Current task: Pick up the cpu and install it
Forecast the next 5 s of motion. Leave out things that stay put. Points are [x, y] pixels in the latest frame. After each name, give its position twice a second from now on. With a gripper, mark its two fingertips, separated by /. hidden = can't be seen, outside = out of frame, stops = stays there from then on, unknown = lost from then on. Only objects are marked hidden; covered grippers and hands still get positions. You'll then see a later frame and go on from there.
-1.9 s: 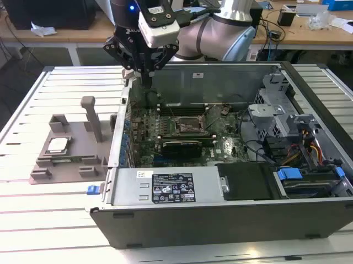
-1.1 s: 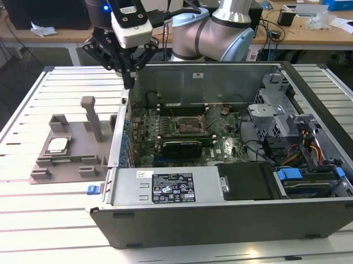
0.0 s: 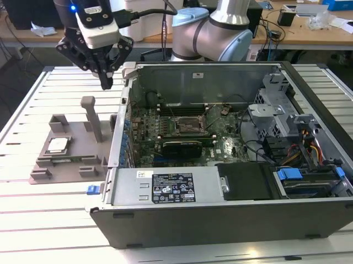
gripper: [110, 87]/[109, 87] [101, 87]/[101, 87] [94, 87]/[94, 87] [88, 87]/[88, 87] [83, 87]/[83, 87] [77, 88]/[77, 87] [71, 88]/[71, 88] [64, 88]/[63, 88] [59, 88]/[59, 88] [55, 88]/[55, 88] [51, 88]/[51, 88]

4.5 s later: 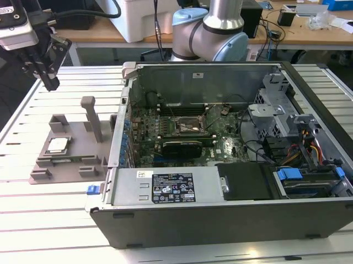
gripper: [55, 88]/[55, 88] [51, 88]/[51, 88] [47, 88]/[47, 88] [43, 88]/[42, 88] [38, 88]/[38, 88] [35, 88]/[35, 88] [32, 89]/[32, 89] [28, 89]/[28, 89] [25, 89]/[24, 89] stops

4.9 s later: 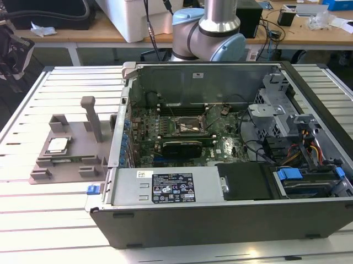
gripper: [23, 89]/[23, 89] [23, 89]/[23, 89] [23, 89]/[23, 89] [29, 89]/[16, 89] [36, 87]/[7, 87] [35, 89]/[6, 88] [35, 89]/[6, 89] [36, 91]/[7, 91] [37, 92]/[8, 92] [37, 93]/[8, 93] [38, 95]/[10, 95]

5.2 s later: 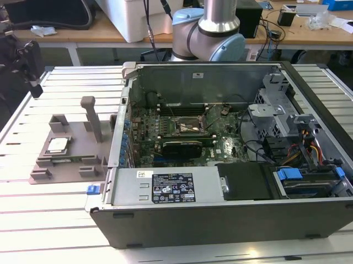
gripper: [39, 96]/[10, 96] [39, 97]/[11, 97] [40, 98]/[12, 98] [40, 99]/[12, 99] [41, 100]/[13, 100] [41, 101]/[14, 101] [42, 102]/[14, 102] [42, 103]/[15, 103] stops

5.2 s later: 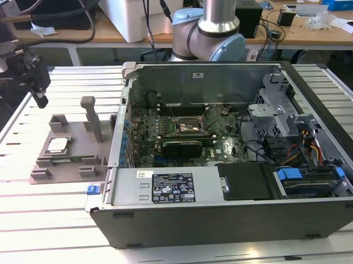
gripper: [44, 106]/[17, 106] [44, 106]/[17, 106] [44, 107]/[17, 107] [45, 107]/[18, 107] [45, 108]/[18, 108] [45, 109]/[18, 109] [46, 109]/[19, 109] [46, 110]/[19, 110] [46, 110]/[19, 110] stops

